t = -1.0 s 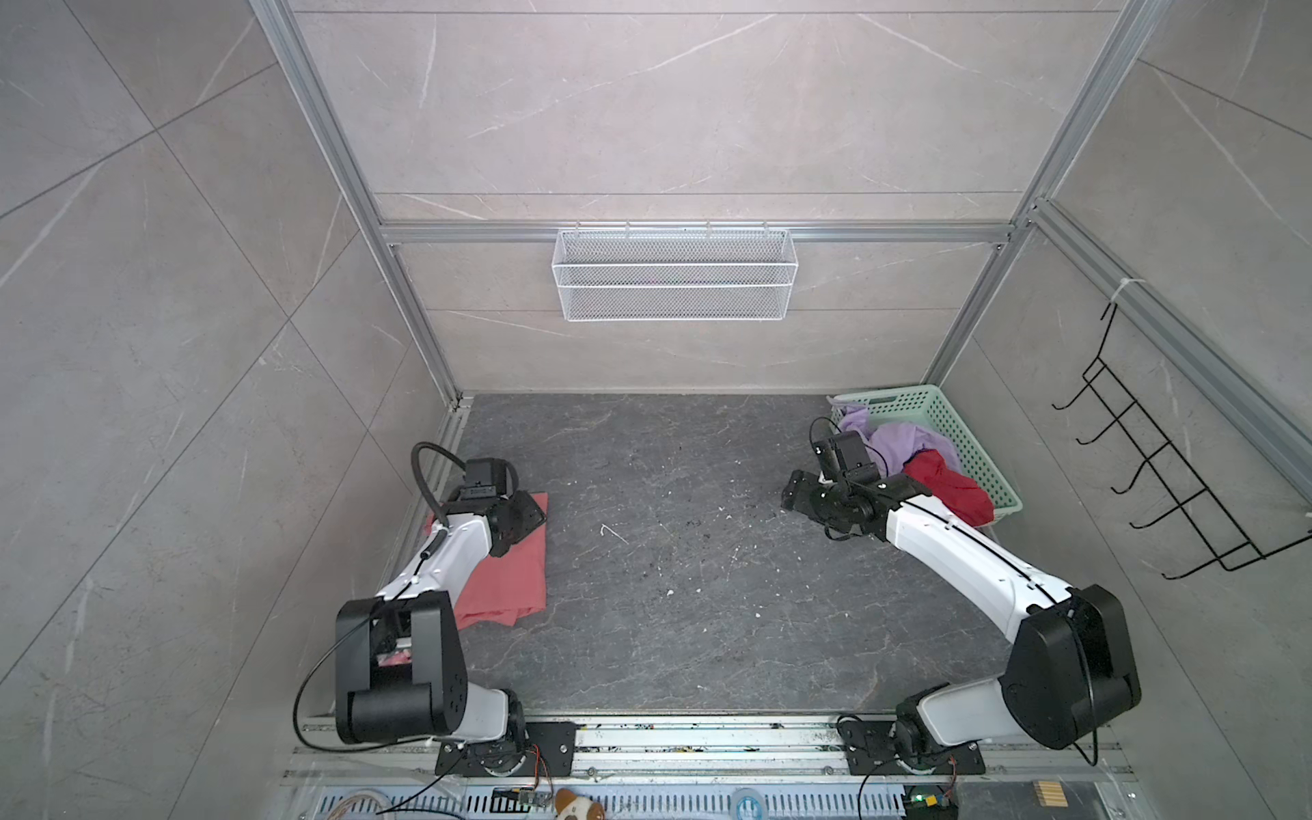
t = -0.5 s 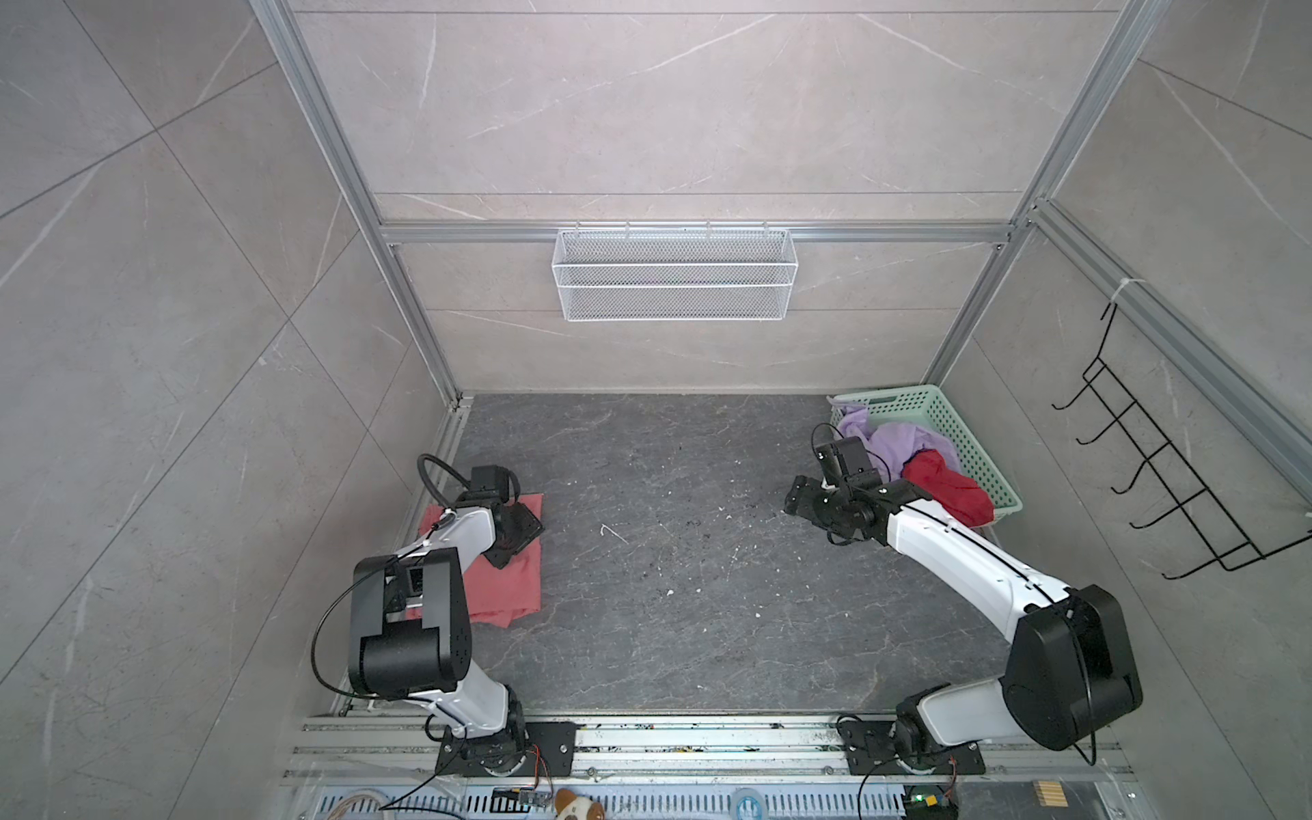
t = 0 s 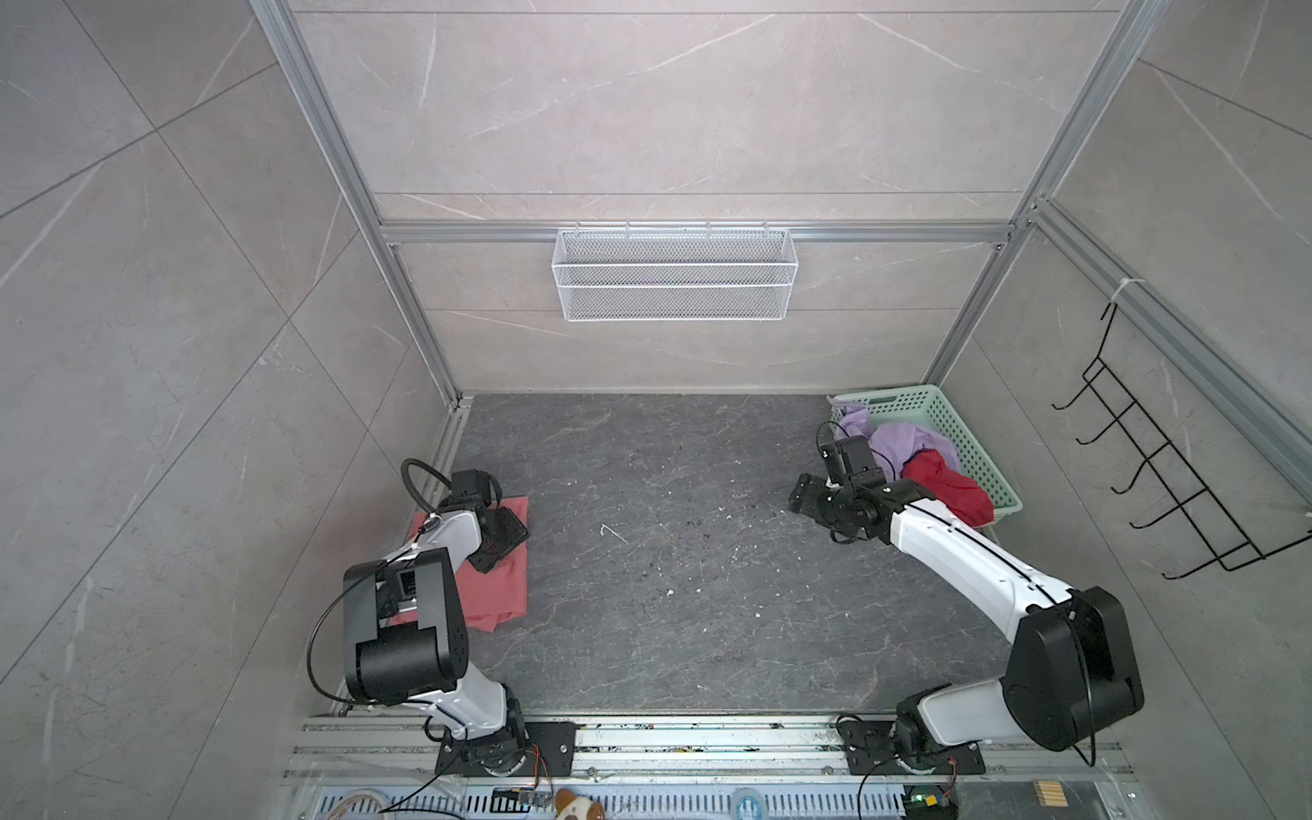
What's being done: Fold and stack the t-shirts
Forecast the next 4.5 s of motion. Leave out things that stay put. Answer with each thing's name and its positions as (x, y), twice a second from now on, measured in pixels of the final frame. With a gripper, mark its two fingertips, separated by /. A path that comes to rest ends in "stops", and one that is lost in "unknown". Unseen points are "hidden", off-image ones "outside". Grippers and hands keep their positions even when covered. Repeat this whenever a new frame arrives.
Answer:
robot's left gripper: (495, 557)/(519, 537) (492, 566)/(516, 546) (502, 544)/(529, 523) (527, 480)/(574, 463) (498, 510)/(550, 501) (491, 527)/(542, 519) stops
robot's right gripper: (791, 498)/(827, 514) (795, 498)/(831, 515) (804, 469)/(842, 486) (846, 445)/(896, 459) (887, 498)/(946, 519) (859, 503)/(913, 518) (832, 504)/(883, 509) stops

